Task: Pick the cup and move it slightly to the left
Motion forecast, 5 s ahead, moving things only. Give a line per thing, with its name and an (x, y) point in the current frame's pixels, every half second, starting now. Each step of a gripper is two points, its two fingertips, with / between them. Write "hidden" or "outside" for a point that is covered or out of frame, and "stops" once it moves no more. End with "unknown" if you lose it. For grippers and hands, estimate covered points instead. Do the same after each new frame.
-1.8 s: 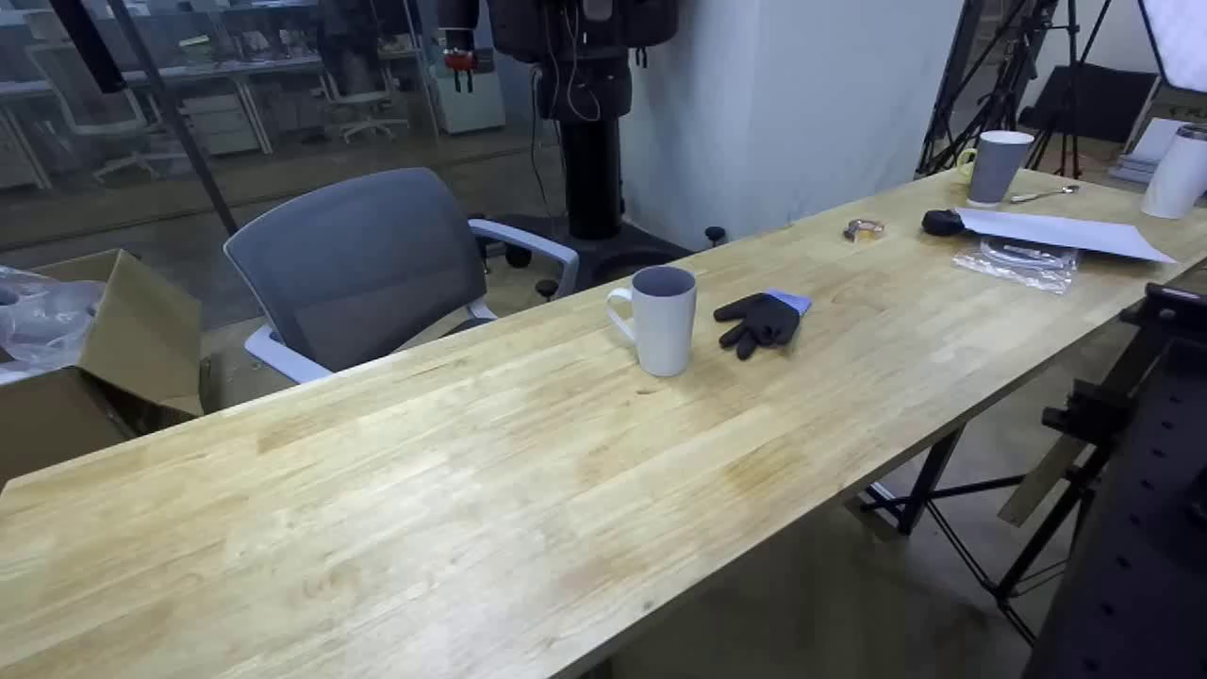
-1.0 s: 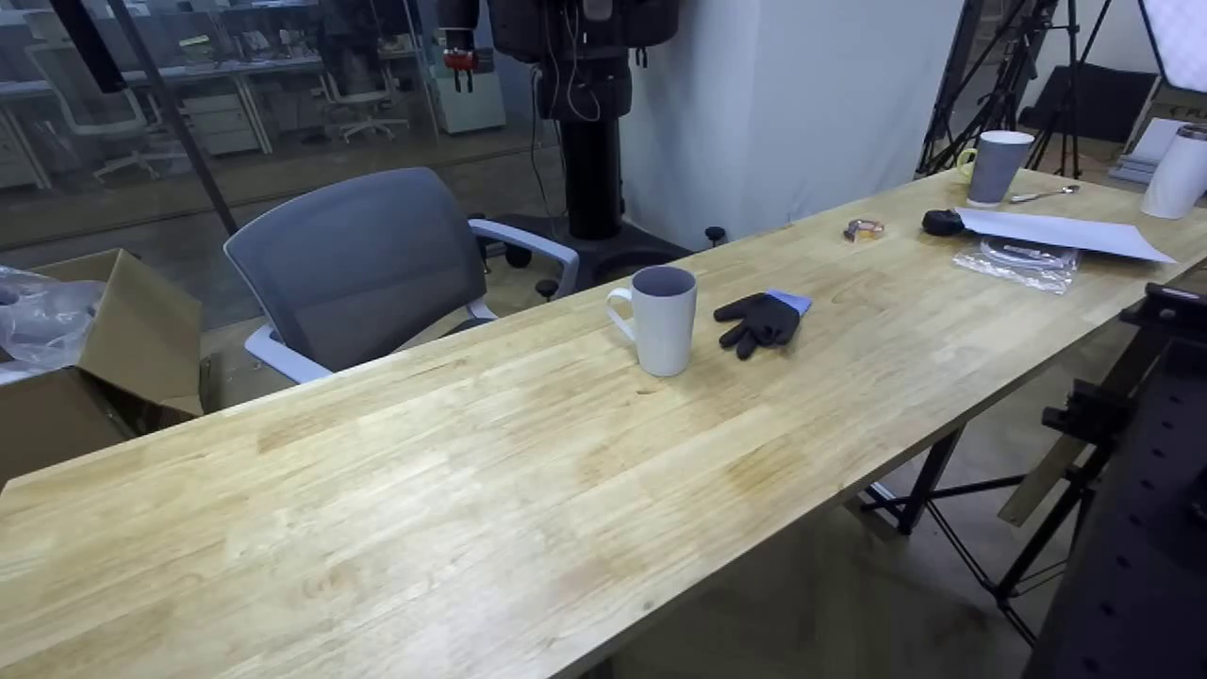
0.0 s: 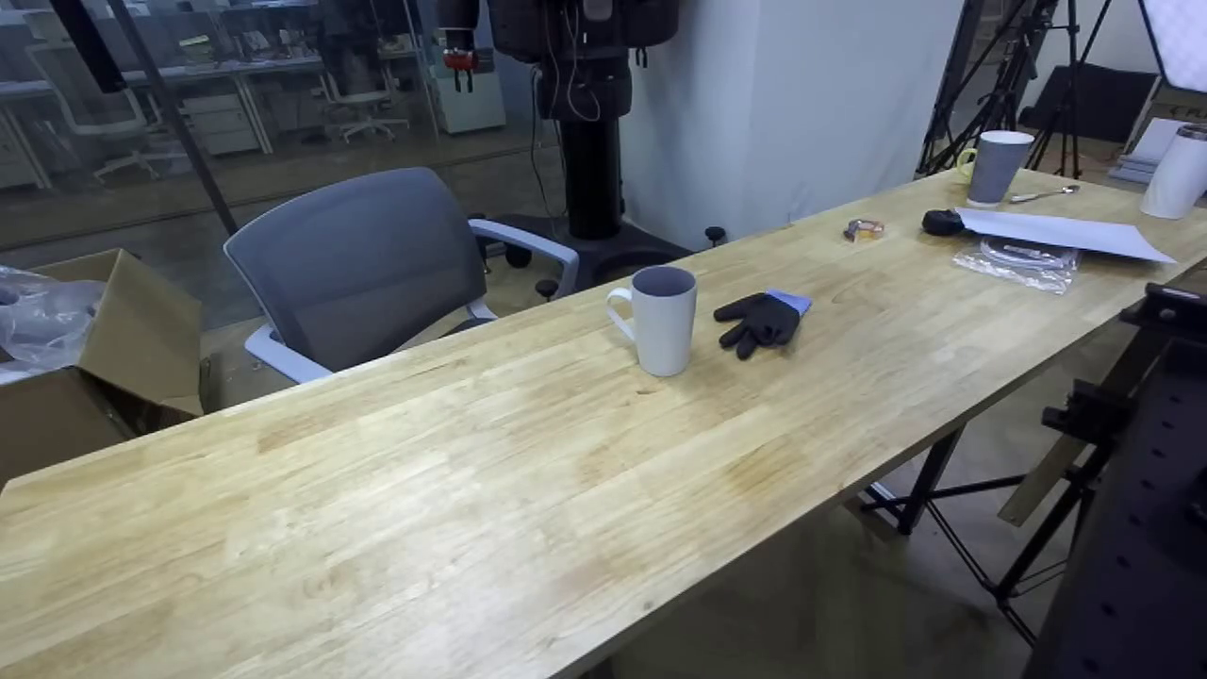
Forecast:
gripper: outside outside outside outside outside outside (680, 17)/(615, 22) (637, 77)/(578, 89) (640, 124)/(581, 141) (668, 161)/(611, 181) (680, 171)/(622, 192)

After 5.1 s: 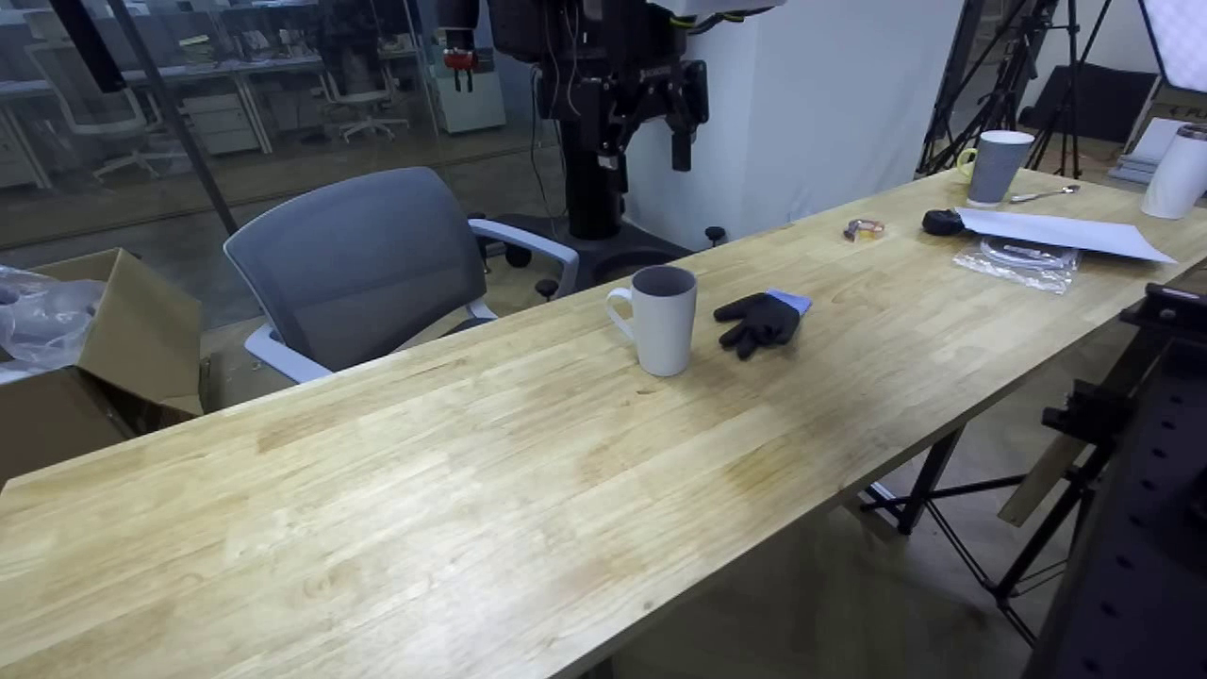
gripper: (680, 171)/(622, 192) (690, 206)/(635, 229) (696, 244)/(646, 272) (688, 249)/(638, 277) (670, 270)/(622, 297) (664, 280)/(617, 309) (671, 298)/(625, 328) (675, 311)/(639, 336) (668, 321)/(654, 330) (670, 319)/(665, 322) (666, 315)/(661, 318)

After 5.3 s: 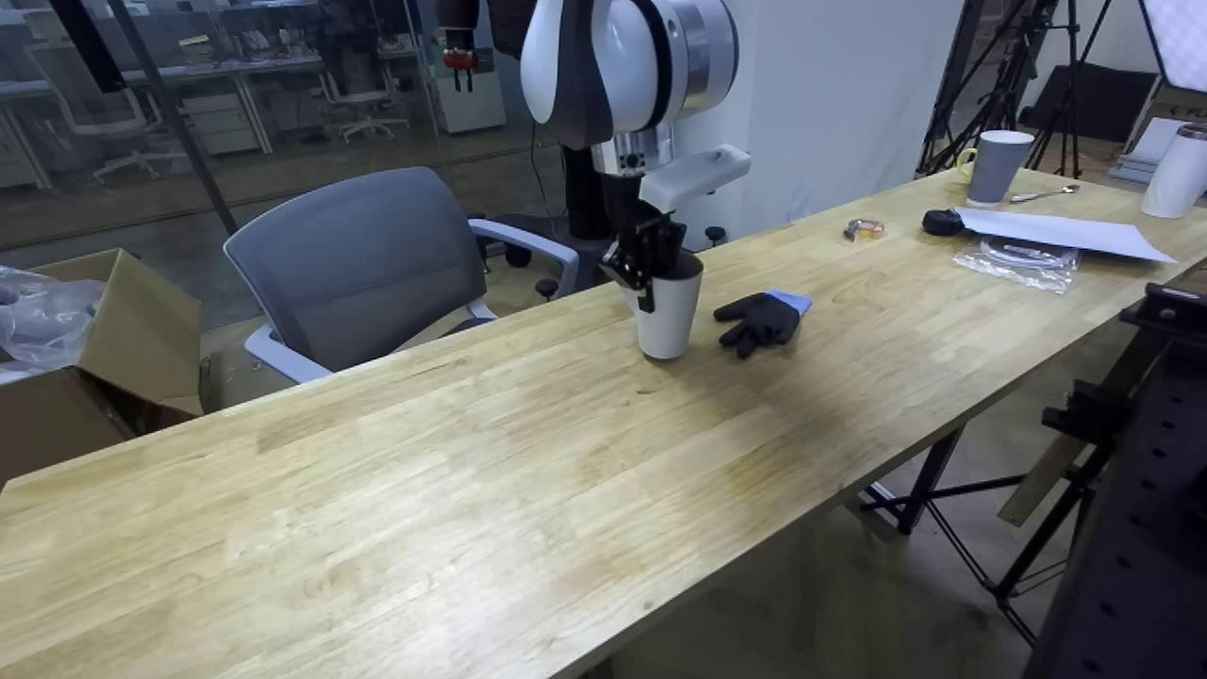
white mug: (662, 304) (650, 304) (637, 308) (622, 313) (602, 323) (590, 331) (589, 339) (596, 341) stops
gripper: (654, 308)/(649, 311) (641, 307)/(636, 310) (629, 311)/(624, 314) (611, 318)/(606, 321) (592, 327)/(587, 331) (578, 338)/(573, 342) (578, 346)/(573, 350) (587, 350)/(582, 355) (592, 350)/(588, 354) (606, 338)/(588, 355) (612, 317)/(571, 355)

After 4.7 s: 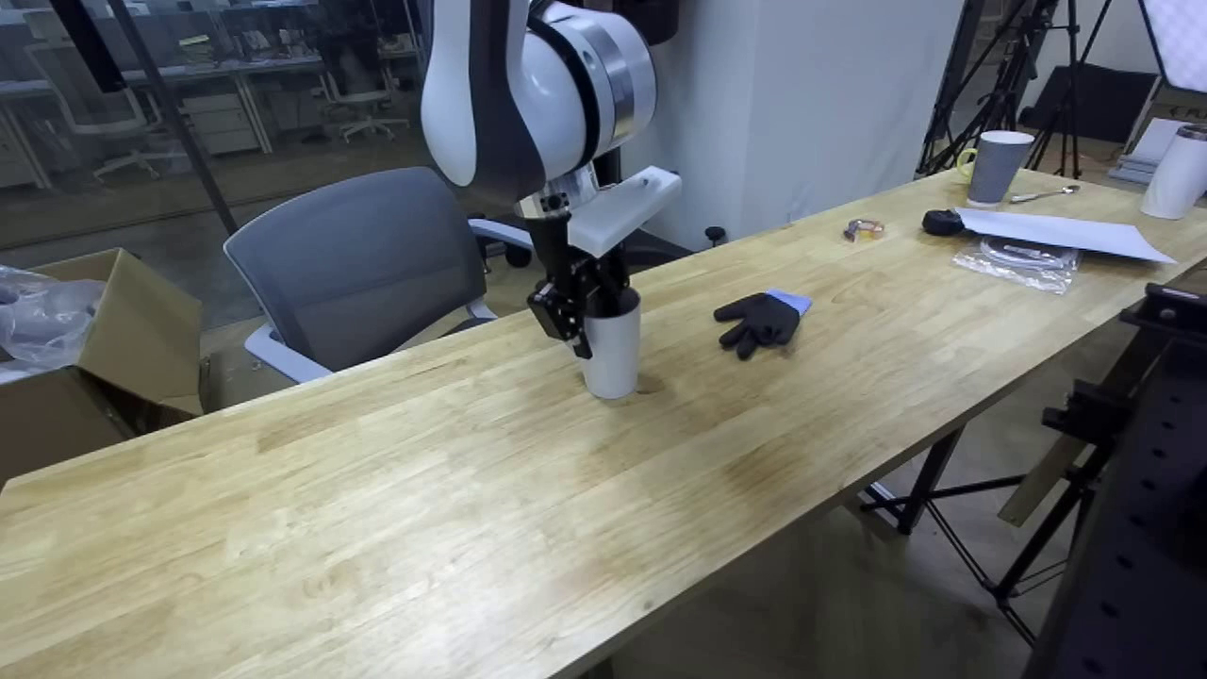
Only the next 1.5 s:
gripper: (614, 329)/(585, 356) (599, 311)/(553, 354) (591, 275)/(542, 317) (574, 187)/(520, 225)

